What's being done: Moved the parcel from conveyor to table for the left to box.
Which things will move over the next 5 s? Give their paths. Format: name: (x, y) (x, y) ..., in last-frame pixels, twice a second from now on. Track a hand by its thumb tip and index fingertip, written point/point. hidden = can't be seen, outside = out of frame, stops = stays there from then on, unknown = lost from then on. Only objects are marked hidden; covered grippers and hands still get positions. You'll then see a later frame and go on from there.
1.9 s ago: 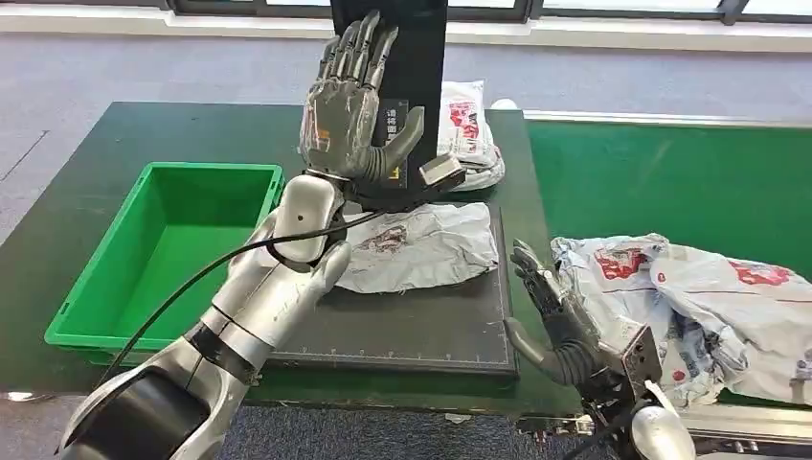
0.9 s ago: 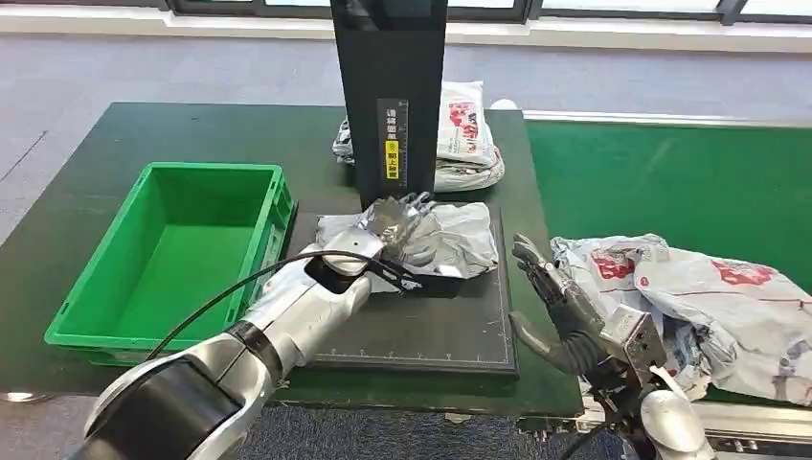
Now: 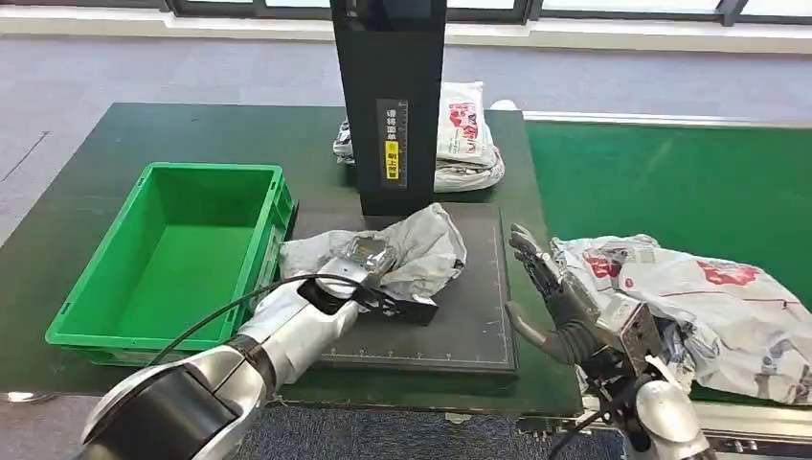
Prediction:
white parcel with brownish print: (377, 257) (370, 192) (213, 137) (175, 287) stops
white parcel with red and black print: (718, 319) (713, 319) (708, 318) (700, 315) (693, 314) (685, 313) (678, 313) (673, 310) (669, 308) (658, 301) (643, 294)
left robot hand: (393, 277)/(396, 254) (354, 165)/(332, 135) (129, 93)/(119, 130) (98, 141)/(79, 137) (209, 160)/(180, 131) (218, 163)/(165, 118) (226, 166)/(150, 105) (248, 180)/(180, 120) (271, 194)/(210, 134) (277, 197)/(219, 138) (287, 203)/(229, 146)
right robot hand: (510, 304)/(511, 239) (527, 337)/(535, 277) (537, 347)/(548, 287) (551, 346)/(562, 292) (557, 353)/(565, 299) (618, 343)/(638, 290) (679, 333)/(712, 282) (656, 323)/(686, 281) (633, 313)/(660, 280) (616, 291)/(637, 266) (600, 273)/(616, 251)

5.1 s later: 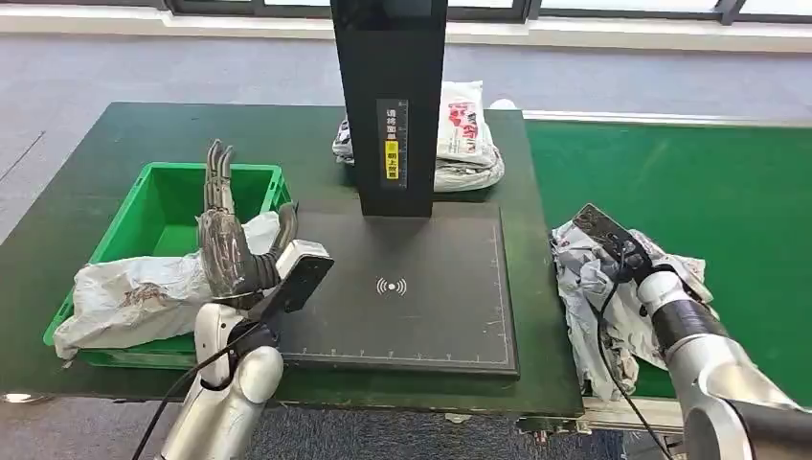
white parcel with red and black print: (639, 292) (625, 269) (610, 245) (580, 223) (504, 208) (501, 203) (500, 204) (499, 206) (497, 208) (490, 210) (483, 212)
left robot hand: (289, 205)/(231, 147) (292, 209)/(235, 152) (295, 213)/(239, 156) (297, 216)/(242, 160) (297, 215)/(241, 159) (297, 210)/(241, 154) (297, 206)/(240, 149) (298, 203)/(244, 145) (301, 199)/(248, 142) (307, 198)/(256, 140) (313, 197)/(264, 137)
right robot hand: (596, 269)/(612, 248) (600, 218)/(615, 203) (604, 167)/(619, 159) (590, 113)/(605, 110) (505, 66)/(524, 60) (446, 90)/(463, 75) (471, 133)/(473, 109) (501, 175)/(510, 155) (520, 213)/(535, 195) (501, 238)/(512, 214) (482, 263)/(488, 234)

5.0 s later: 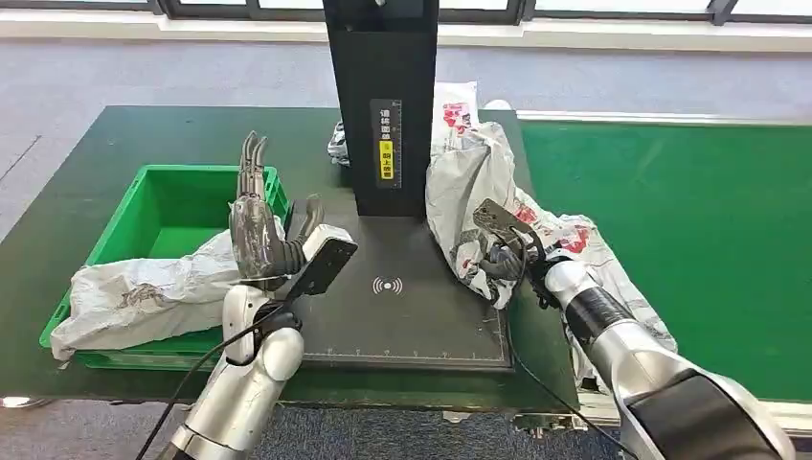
white parcel with red and black print: (483, 212) (475, 217) (459, 226) (436, 232) (395, 238) (396, 246) (407, 254) (414, 259) stops
left robot hand: (313, 197)/(264, 137) (313, 197)/(262, 139) (311, 198)/(262, 141) (310, 197)/(260, 139) (303, 195)/(251, 136) (287, 191)/(229, 135) (269, 188)/(205, 133) (267, 187)/(203, 132) (290, 190)/(235, 131) (313, 194)/(266, 130) (365, 241)/(353, 192)
right robot hand: (482, 263)/(488, 234) (472, 256)/(486, 233) (451, 241)/(472, 225) (418, 236)/(437, 221) (368, 245)/(388, 227) (382, 256)/(401, 234) (413, 267)/(429, 240) (442, 263)/(461, 235) (470, 235)/(496, 212) (498, 206)/(532, 189) (529, 218)/(566, 186)

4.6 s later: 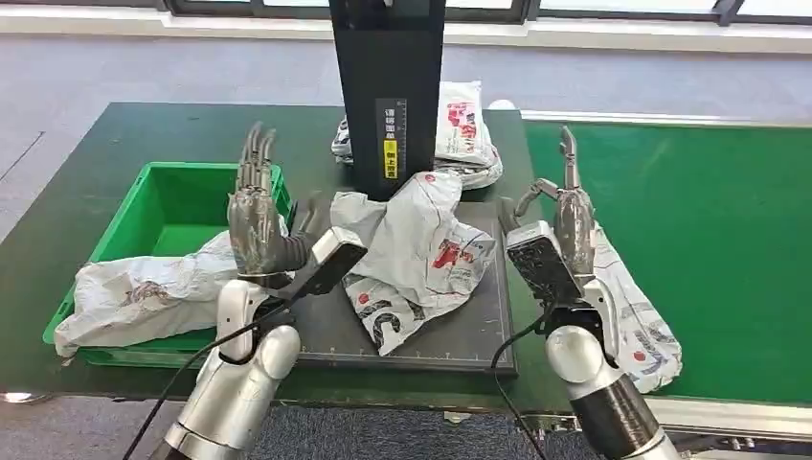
white parcel with red and black print: (414, 259) (419, 260) (421, 261) (413, 263) (401, 264) (345, 198) (277, 116) (201, 94) (123, 89) (117, 108) (160, 144)
left robot hand: (317, 194)/(273, 130) (377, 252)/(374, 207) (423, 298)/(450, 269) (414, 295)/(428, 266) (405, 293)/(416, 268) (339, 205)/(335, 179) (257, 96)/(238, 67) (180, 66)/(155, 35) (104, 57)/(76, 24) (107, 74)/(81, 35) (163, 108)/(142, 63)
right robot hand: (504, 201)/(539, 184) (535, 222)/(572, 186) (561, 238)/(597, 188) (570, 233)/(586, 190) (572, 233)/(583, 191) (575, 257)/(591, 218) (579, 289)/(602, 251) (579, 308)/(606, 263) (578, 324)/(609, 269) (583, 329)/(616, 271) (594, 326)/(626, 270)

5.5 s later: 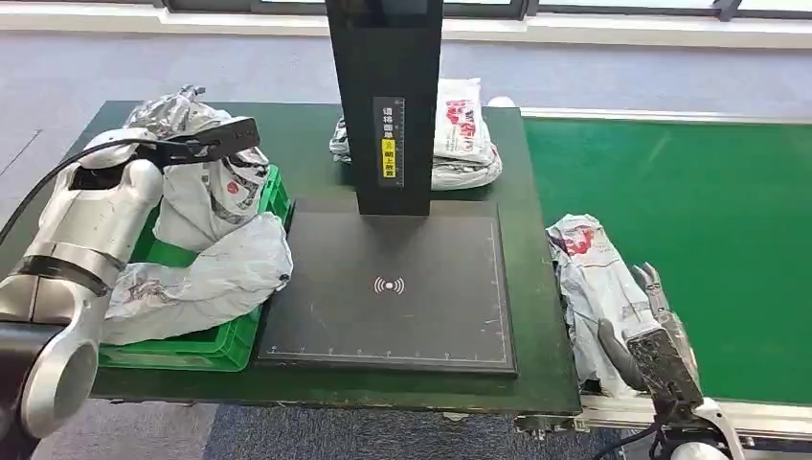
white parcel with red and black print: (203, 180) (199, 185) (194, 186) (186, 189) (185, 192) (189, 199) (198, 214) stops
left robot hand: (218, 142)/(203, 90) (225, 142)/(204, 94) (209, 141)/(181, 92) (166, 138)/(119, 81) (170, 144)/(128, 82) (189, 175)/(175, 119) (213, 205)/(218, 158) (235, 193)/(251, 158) (227, 90)/(230, 46) (218, 22)/(184, 0) (273, 120)/(243, 85)
right robot hand: (604, 323)/(636, 268) (606, 316)/(638, 262) (602, 308)/(634, 256) (593, 295)/(623, 242) (589, 296)/(618, 244) (591, 297)/(620, 246) (595, 295)/(624, 243) (604, 294)/(632, 241) (596, 318)/(619, 264) (589, 327)/(612, 271) (614, 308)/(645, 263)

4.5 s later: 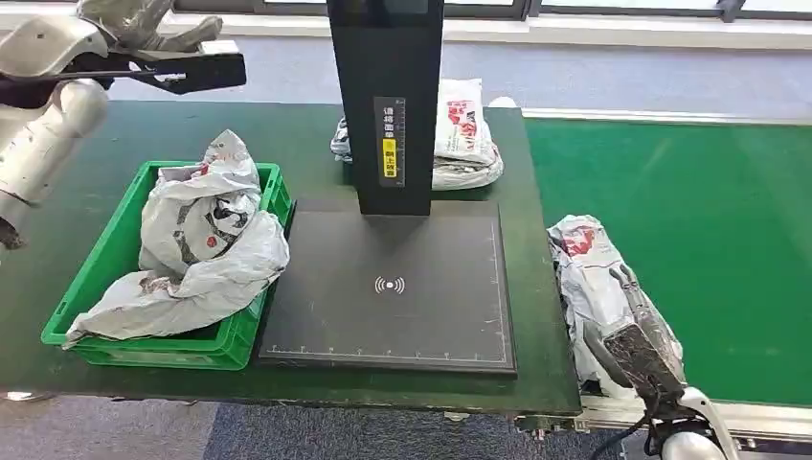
white parcel with brownish print: (180, 287) (180, 287) (180, 287) (180, 287) (180, 287) (178, 290) (167, 298) (163, 299) (174, 294) stops
white parcel with red and black print: (202, 211) (202, 211) (202, 211) (202, 211) (202, 211) (198, 213) (184, 218) (181, 218) (192, 215) stops
white parcel with red logo: (612, 306) (612, 306) (612, 306) (612, 306) (606, 306) (591, 306) (574, 306) (553, 283) (534, 239) (544, 212) (494, 220)
left robot hand: (218, 22)/(184, 0) (273, 120)/(243, 85) (327, 219)/(302, 169) (350, 264)/(327, 211) (351, 271)/(329, 222) (348, 273)/(324, 224) (339, 275)/(313, 223) (332, 279)/(306, 224) stops
right robot hand: (589, 327)/(612, 271) (614, 308)/(645, 263) (639, 290)/(678, 255) (631, 303)/(663, 274) (603, 326)/(623, 298) (583, 325)/(600, 298) (572, 323)/(585, 298) (566, 302)/(575, 276) (564, 259)/(577, 230) (578, 244)/(593, 213) (525, 247)/(539, 215)

